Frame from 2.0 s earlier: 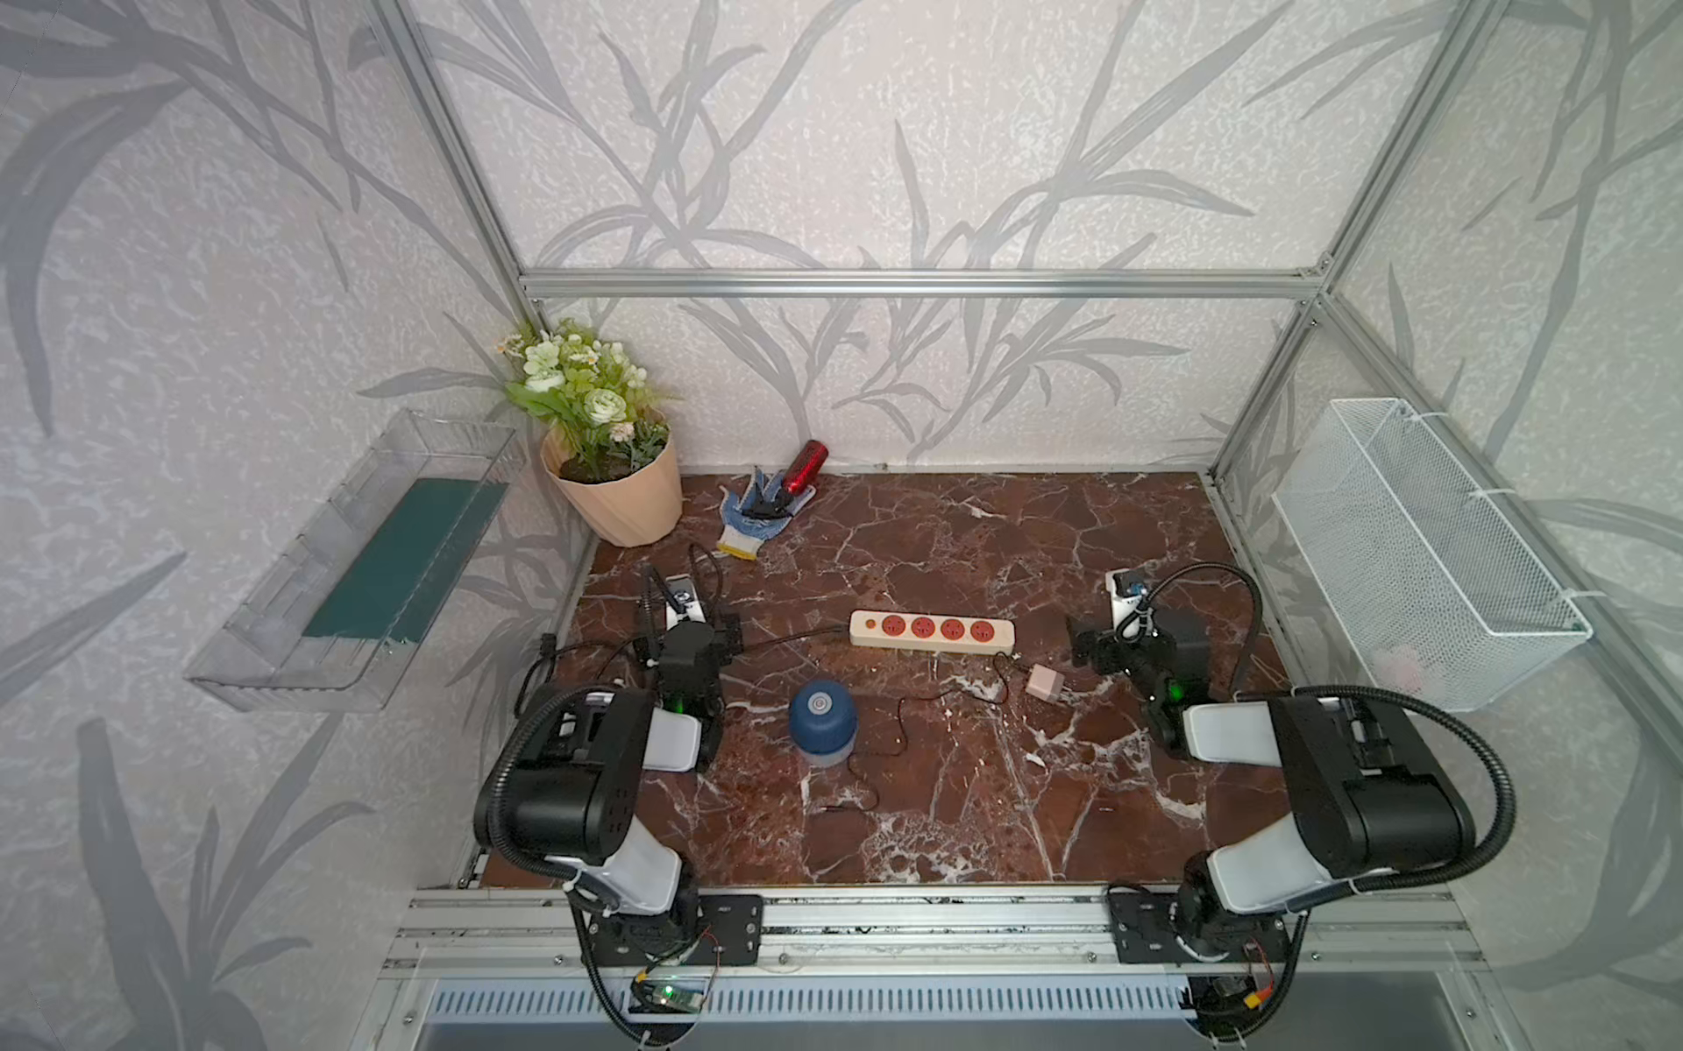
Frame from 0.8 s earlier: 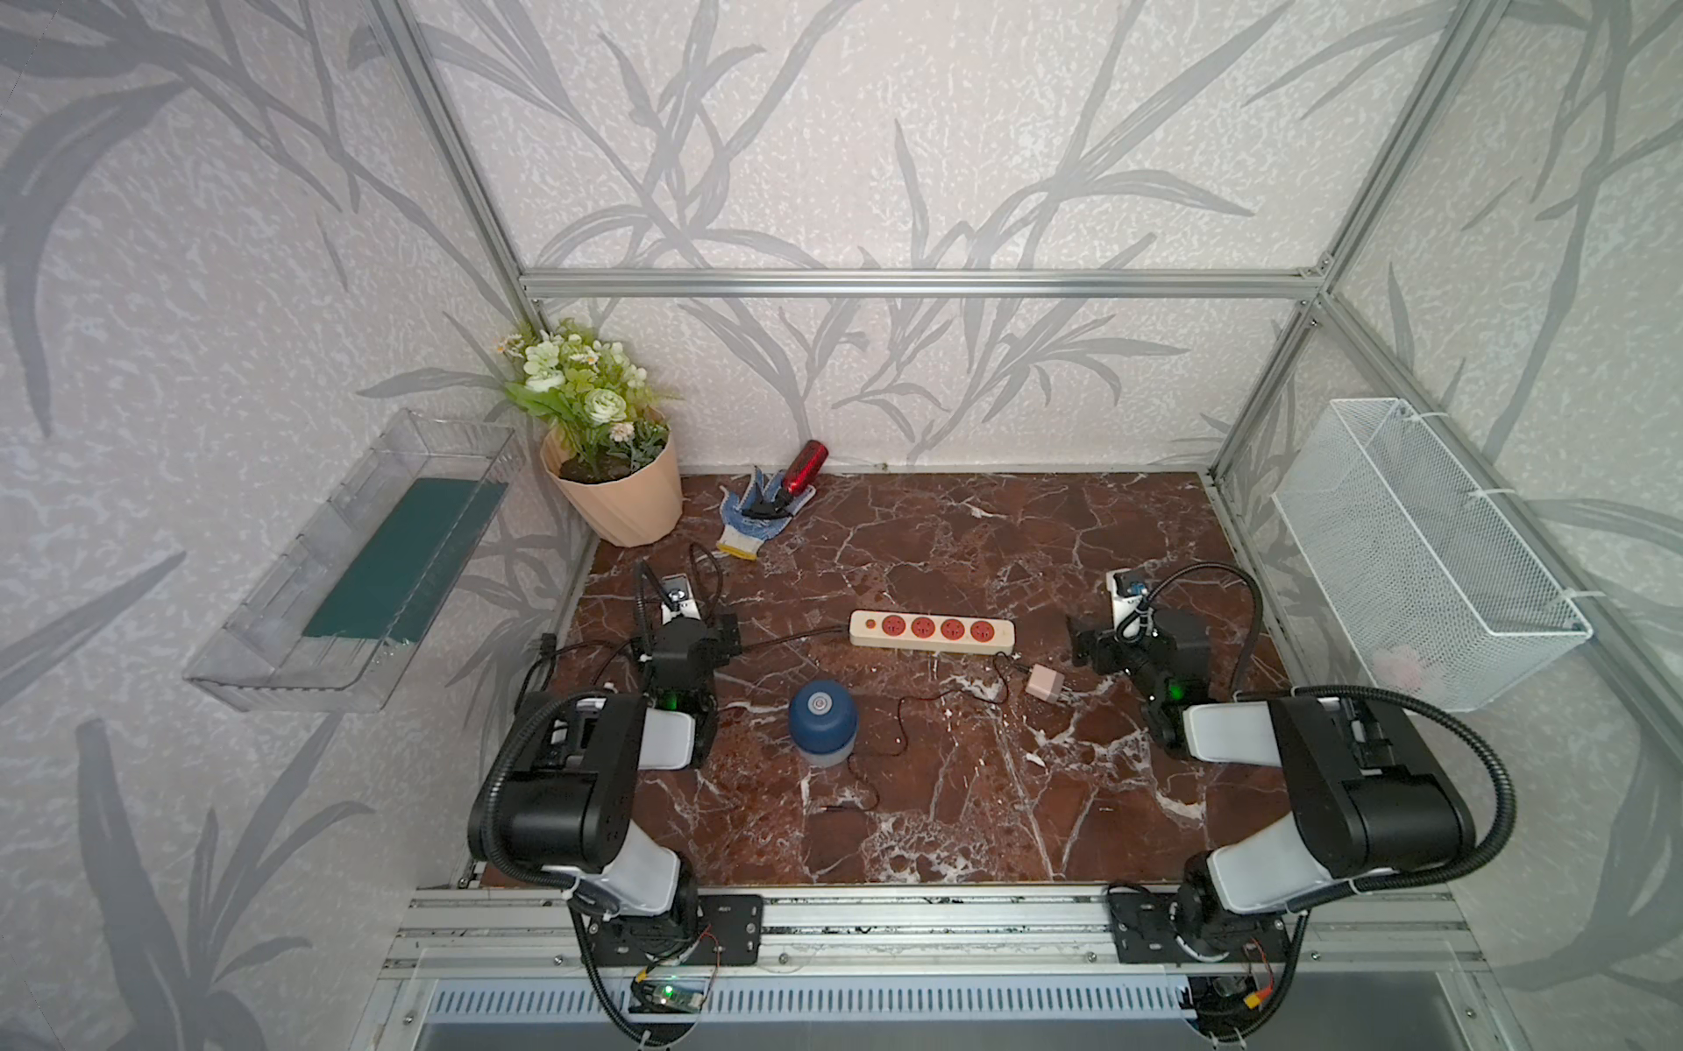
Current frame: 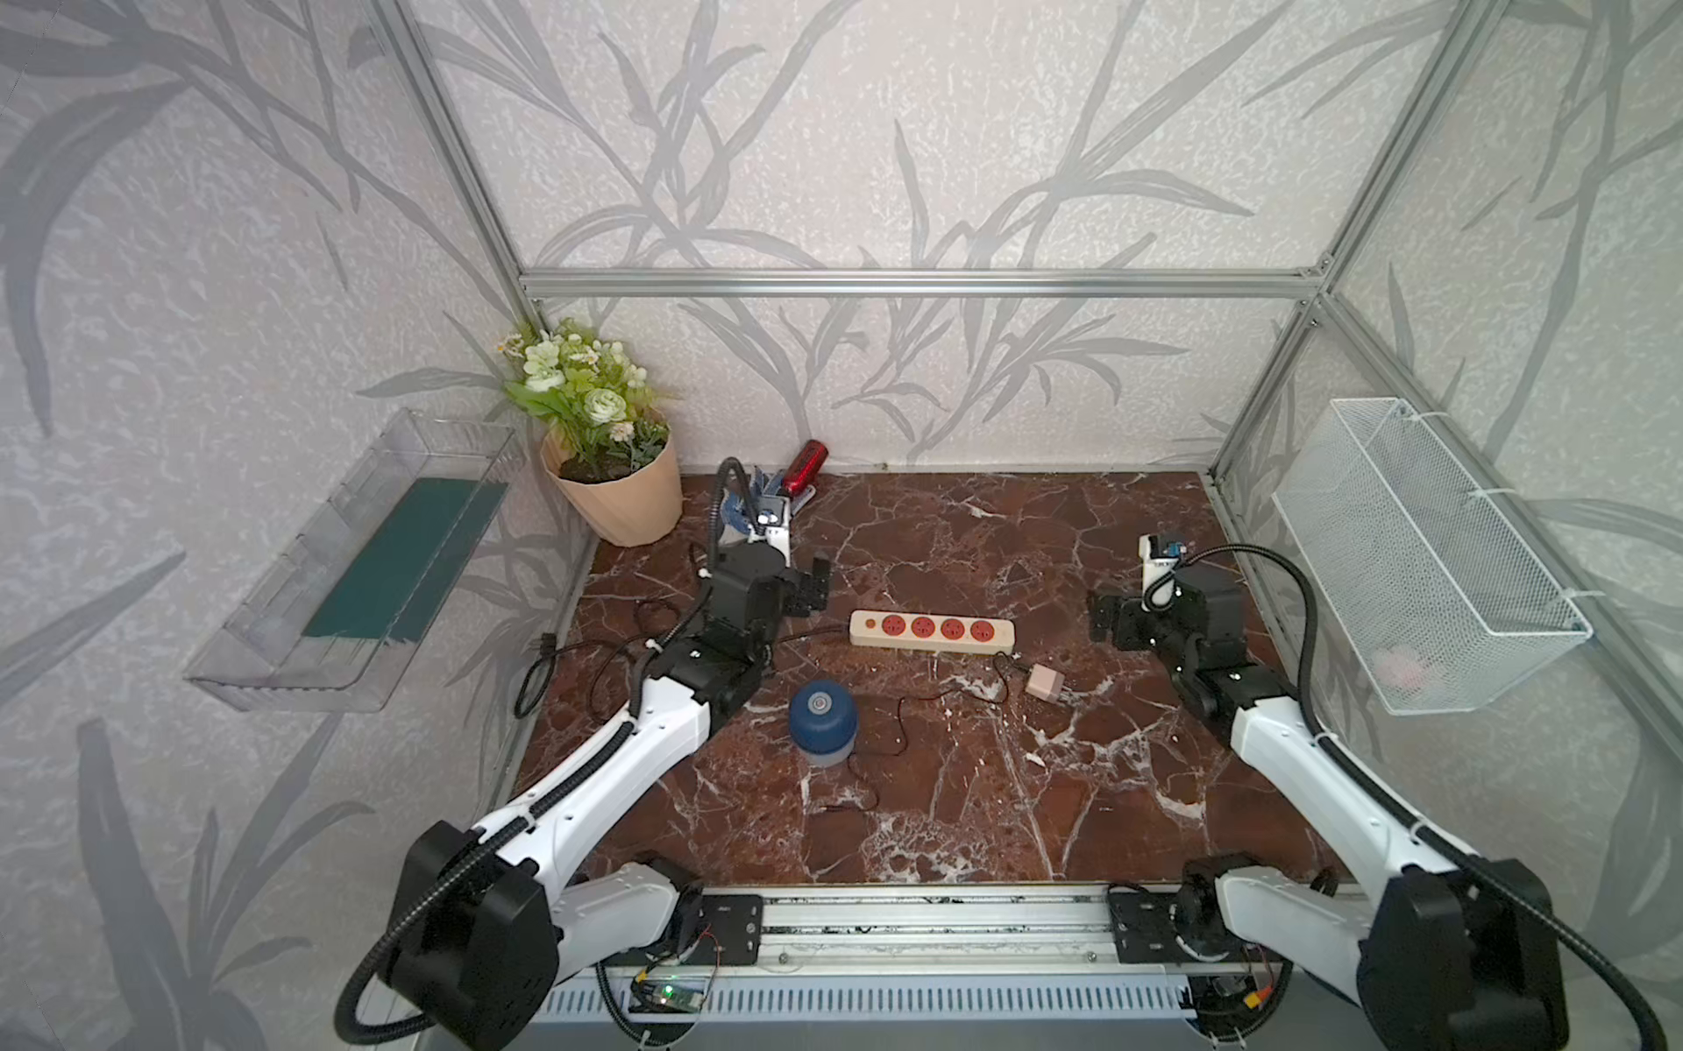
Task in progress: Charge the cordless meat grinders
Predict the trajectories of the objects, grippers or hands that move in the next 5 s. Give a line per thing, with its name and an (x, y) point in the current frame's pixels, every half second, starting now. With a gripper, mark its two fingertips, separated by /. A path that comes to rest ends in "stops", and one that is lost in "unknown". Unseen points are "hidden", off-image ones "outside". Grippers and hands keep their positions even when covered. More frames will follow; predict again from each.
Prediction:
left gripper: (744, 565)/(823, 565) (947, 638)/(963, 649) (999, 675)/(989, 699) (989, 683)/(978, 709) (955, 681)/(939, 707) (933, 681)/(917, 710) (920, 680)/(905, 712) (915, 678)/(899, 712) (911, 671)/(895, 706) (908, 653)/(892, 689) (937, 627)/(926, 654)
right gripper: (1091, 596)/(1099, 636) (1107, 623)/(1112, 660) (1073, 644)/(1078, 681) (1028, 641)/(1039, 673) (1005, 660)/(1031, 686) (1005, 676)/(1033, 697) (1008, 684)/(1037, 702) (1015, 686)/(1044, 704) (1020, 676)/(1042, 697) (1020, 658)/(1036, 684) (1038, 635)/(1048, 666)

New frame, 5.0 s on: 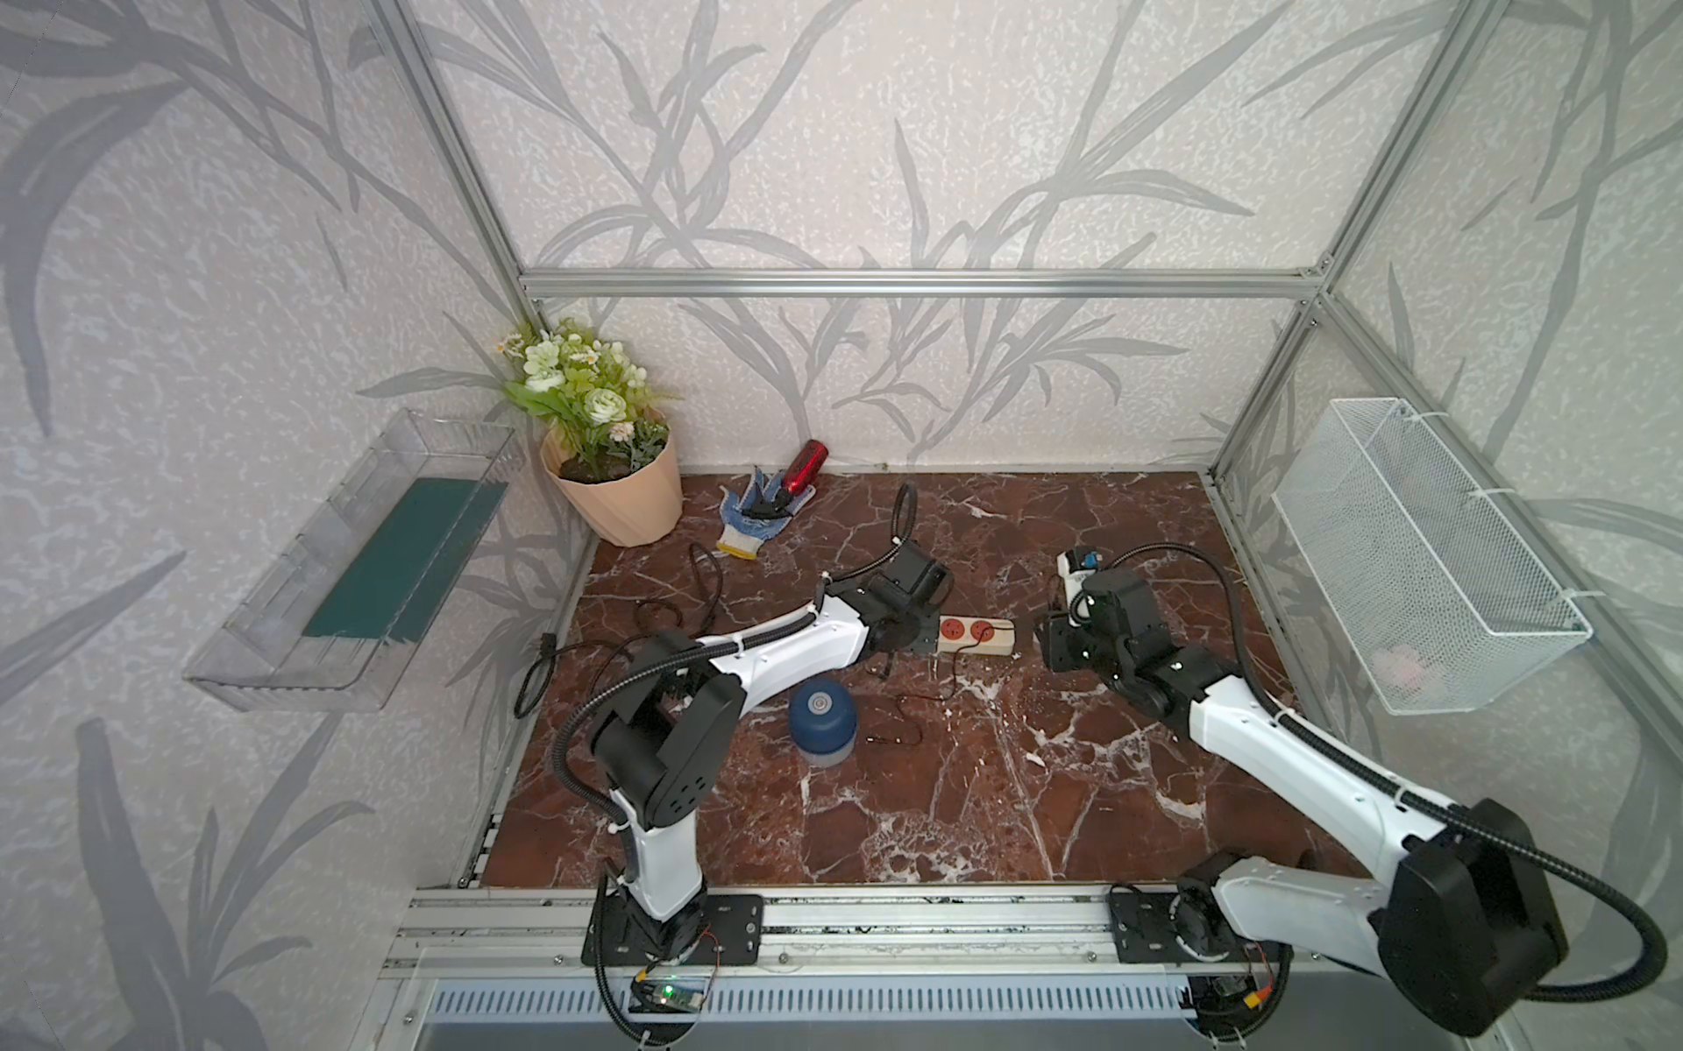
left gripper: (939, 625)/(928, 652) (947, 617)/(939, 646) (953, 656)/(943, 685) (937, 609)/(929, 640) stops
right gripper: (1039, 633)/(1049, 665) (1062, 617)/(1070, 652) (1055, 620)/(1060, 654) (1020, 621)/(1023, 652) (995, 623)/(1000, 651) (974, 623)/(979, 649) (965, 623)/(970, 649) stops

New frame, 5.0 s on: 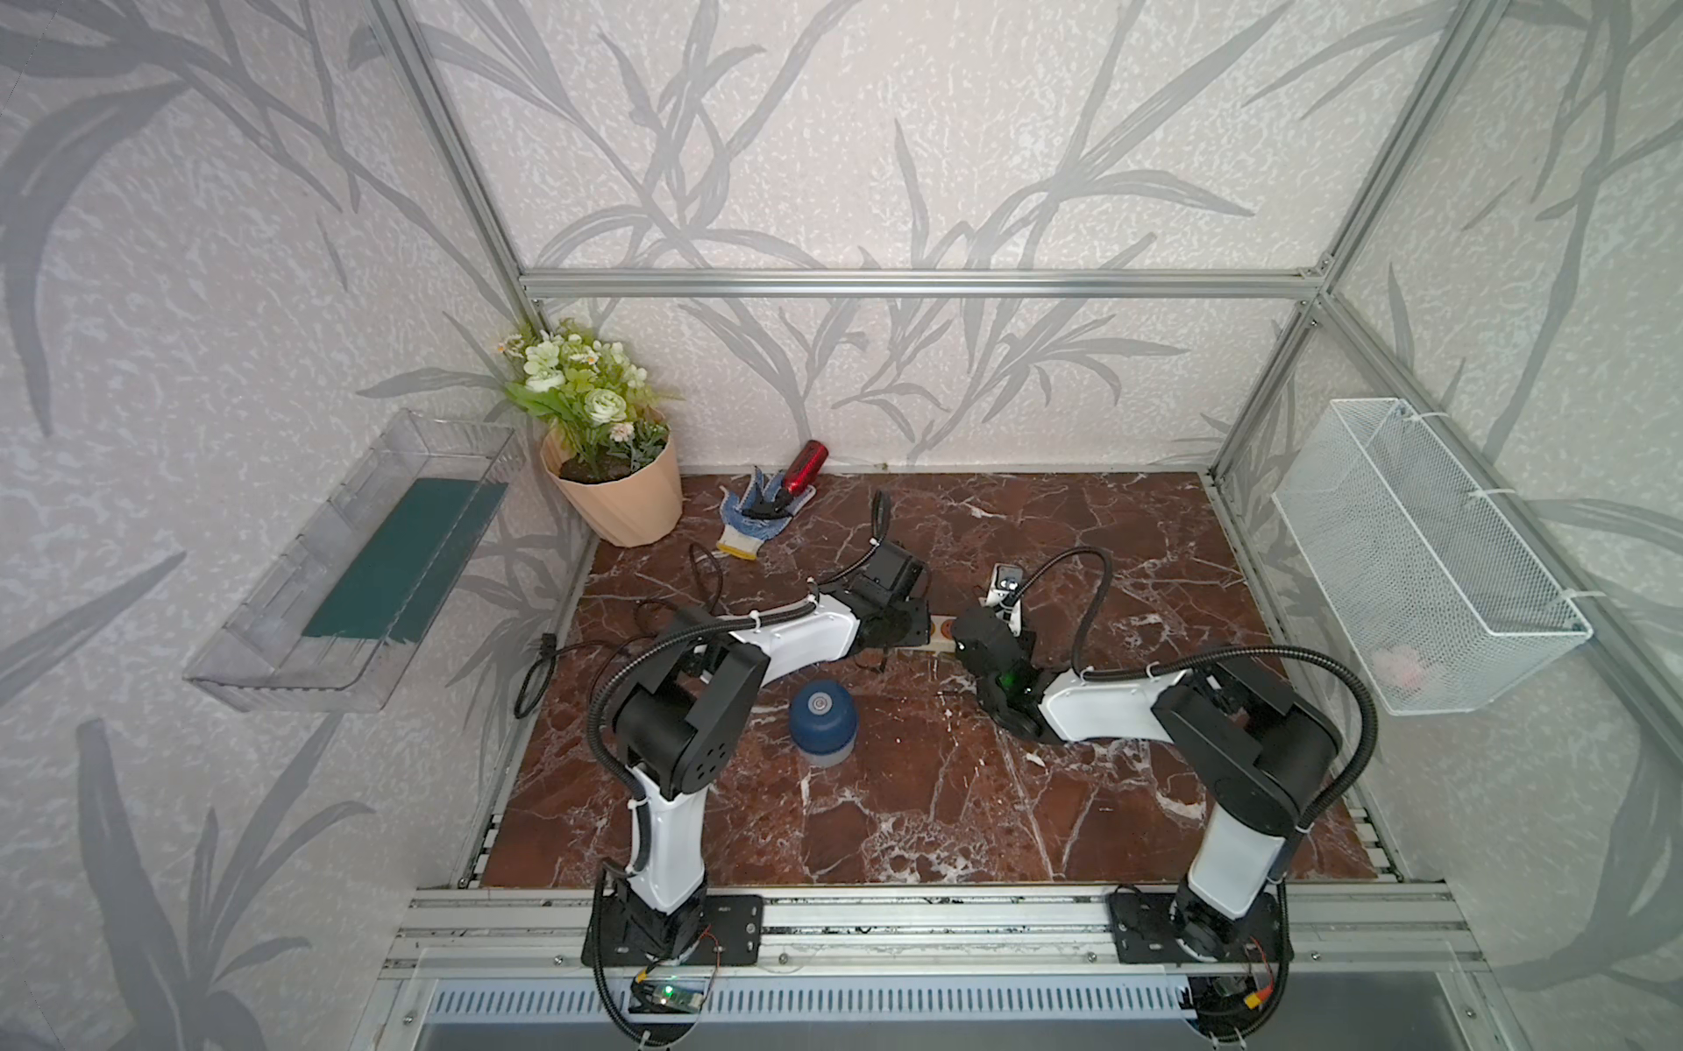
right gripper: (955, 625)/(960, 652) (955, 625)/(960, 652) (947, 628)/(952, 654) (941, 632)/(946, 658) (939, 628)/(944, 654) (935, 627)/(941, 653) (927, 626)/(933, 652) (920, 627)/(925, 654) (918, 628)/(923, 654) (918, 632)/(924, 659) (945, 622)/(952, 653)

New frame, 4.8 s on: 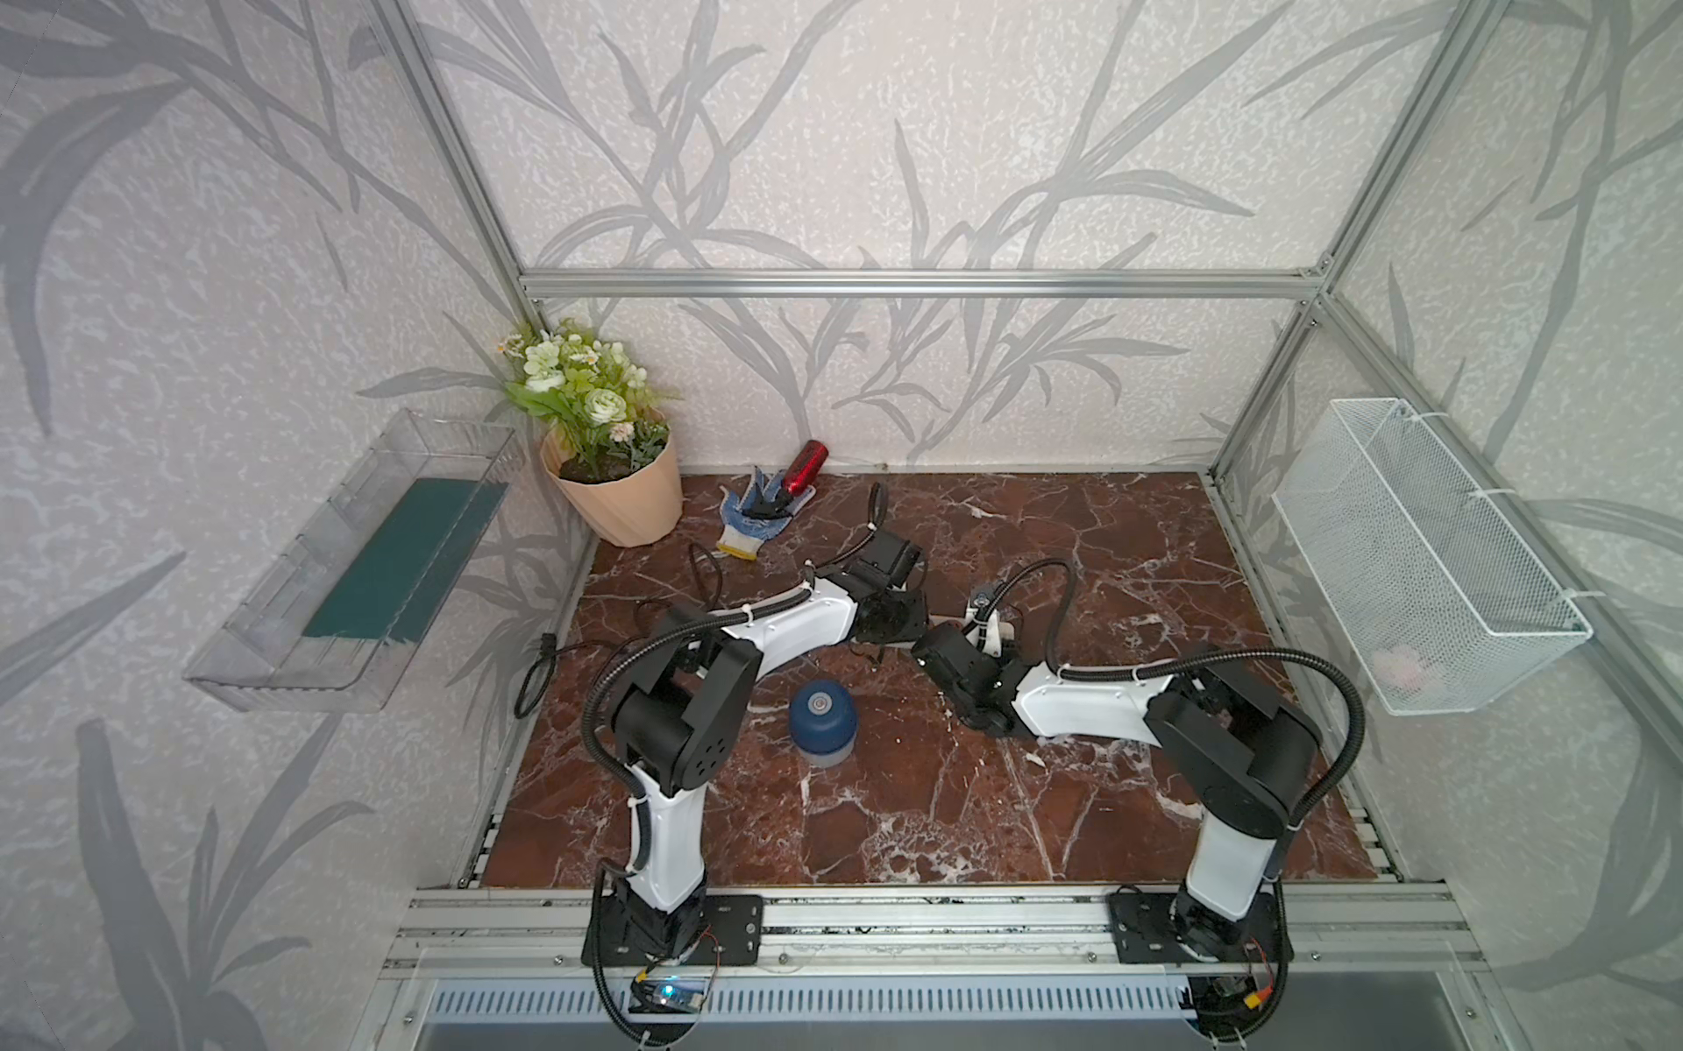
thin black charging cable: (931, 673) (940, 662) (950, 660) (952, 660) (952, 660) (954, 660) (960, 661) stops
left gripper: (926, 612)/(915, 644) (928, 617)/(917, 646) (943, 676)/(930, 703) (957, 688)/(943, 713) (966, 687)/(950, 710) (968, 693)/(952, 716) (970, 703)/(951, 725) (972, 713)/(950, 735) stops
right gripper: (918, 636)/(926, 665) (977, 605)/(983, 641) (1039, 626)/(1040, 663) (1050, 648)/(1052, 684) (1048, 661)/(1052, 696) (1047, 664)/(1053, 702) (1047, 670)/(1054, 709) (1047, 676)/(1056, 717) stops

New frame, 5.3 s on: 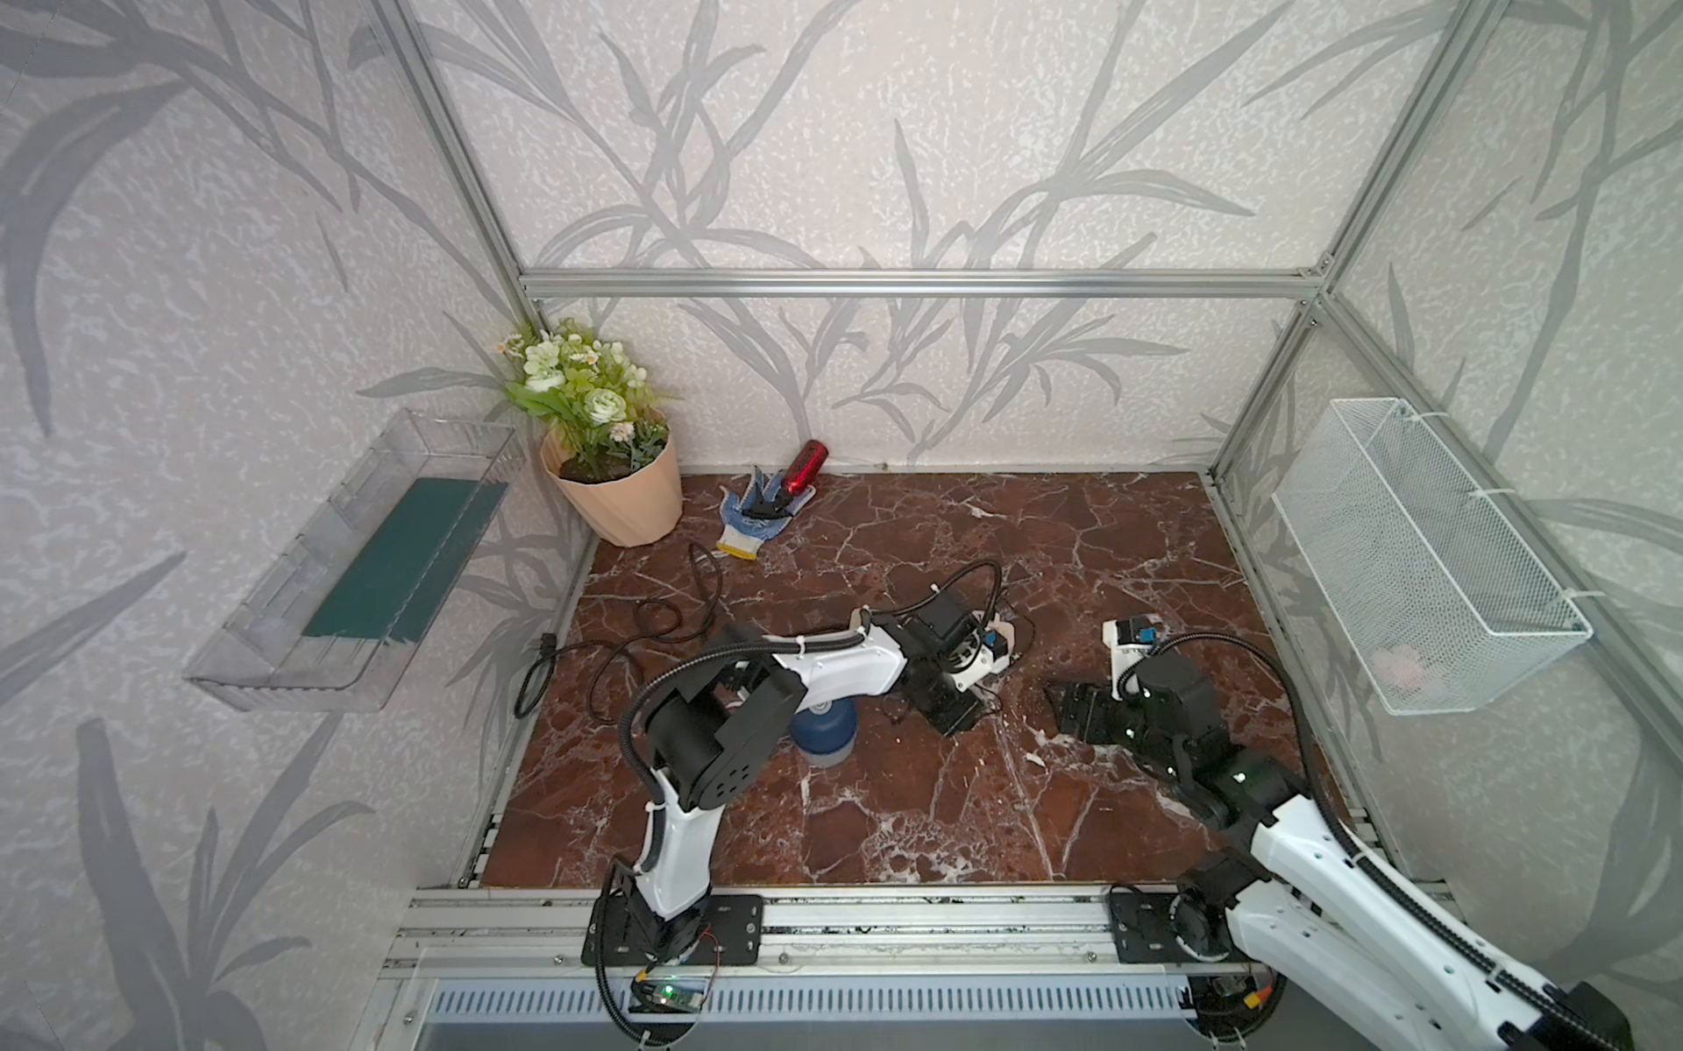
left gripper: (978, 715)/(955, 736) (961, 719)/(945, 734) (939, 744)/(926, 754) (939, 746)/(928, 754) (939, 746)/(928, 754) (939, 746)/(927, 754) (920, 724)/(904, 738) (890, 686)/(867, 710) (852, 680)/(835, 713) (843, 685)/(824, 721) (851, 703)/(826, 734)
right gripper: (1044, 686)/(1057, 728) (991, 703)/(1005, 732) (960, 749)/(984, 765) (944, 754)/(963, 770) (931, 749)/(944, 765) (928, 749)/(938, 759) (927, 745)/(934, 753) (924, 740)/(931, 747) (898, 743)/(906, 750) (882, 731)/(890, 739) (895, 720)/(902, 728)

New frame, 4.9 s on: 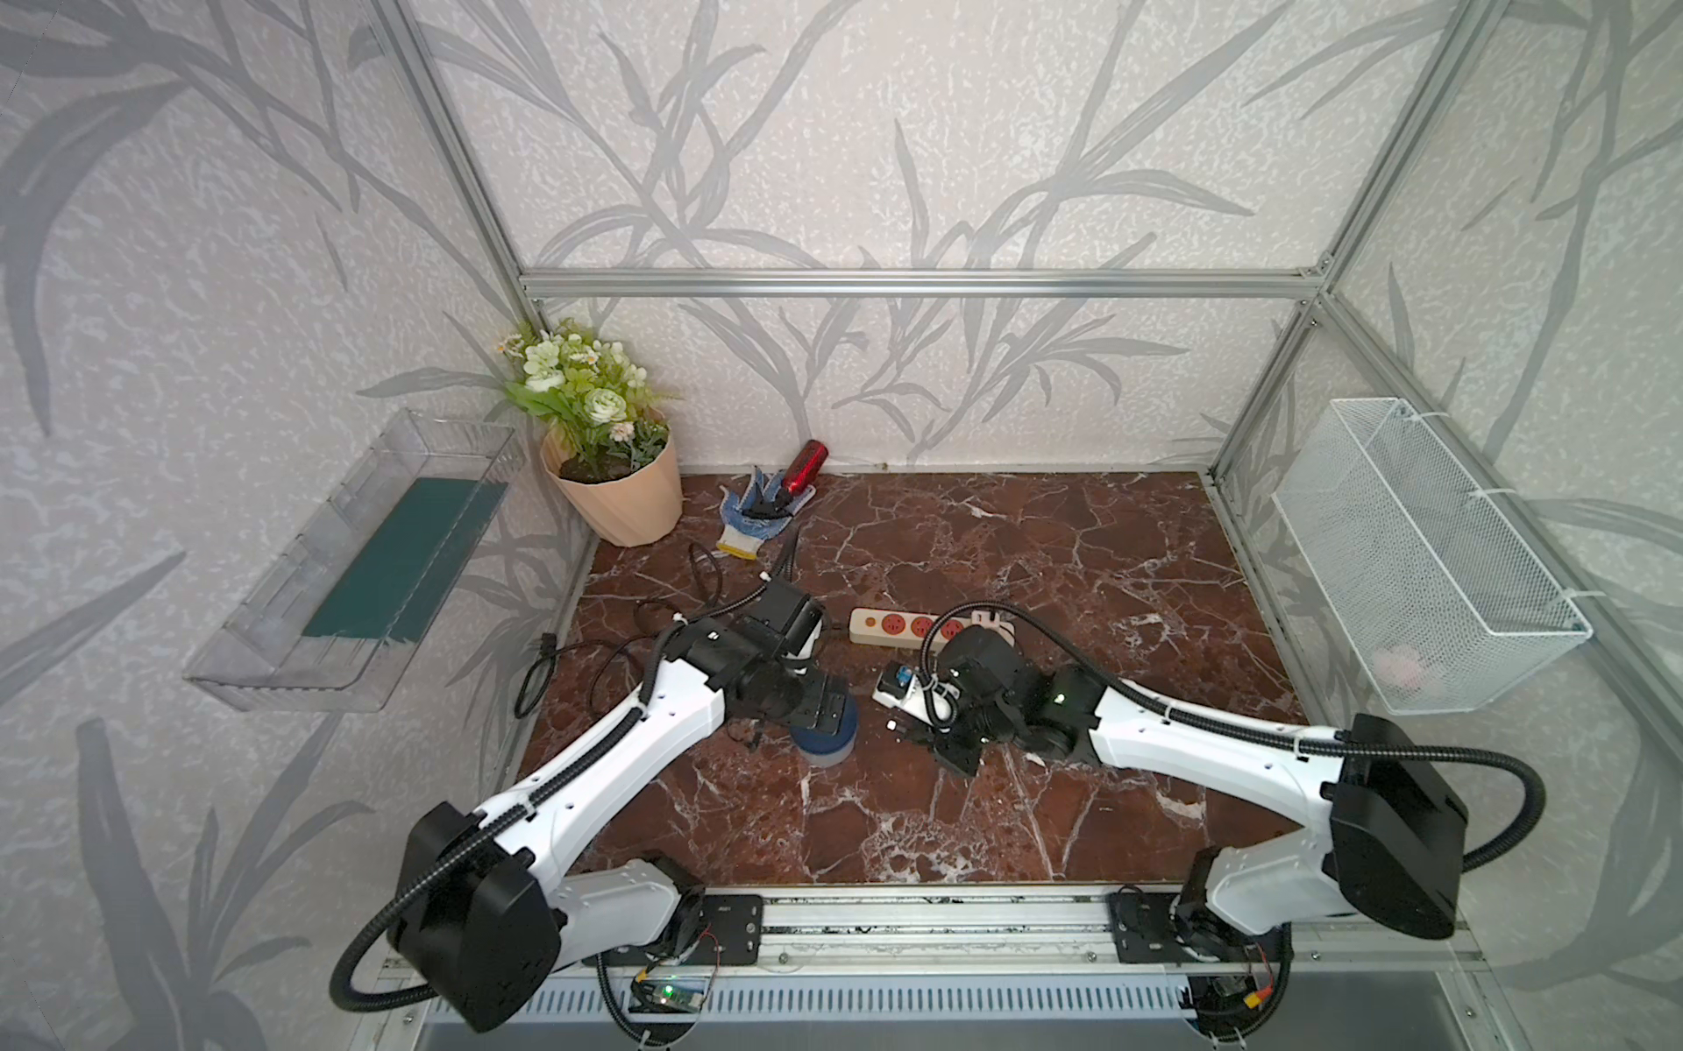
blue cordless meat grinder: (823, 720) (823, 720) (825, 722) (854, 730) (881, 738) stops
left gripper: (849, 704)/(826, 736) (860, 696)/(826, 725) (864, 712)/(828, 738) (888, 727)/(849, 750) (910, 741)/(870, 759) (905, 750)/(866, 770) (907, 749)/(867, 768) (907, 748)/(865, 769) (905, 746)/(863, 768) (907, 743)/(866, 768) (919, 729)/(881, 757)
right gripper: (886, 723)/(894, 730) (928, 712)/(936, 720) (935, 712)/(943, 720) (945, 716)/(953, 723) (947, 723)/(955, 730) (934, 744)/(941, 752) (925, 747)/(932, 755) (921, 742)/(929, 750) (916, 735)/(923, 743) (919, 732)/(927, 740) (927, 728)/(935, 736)

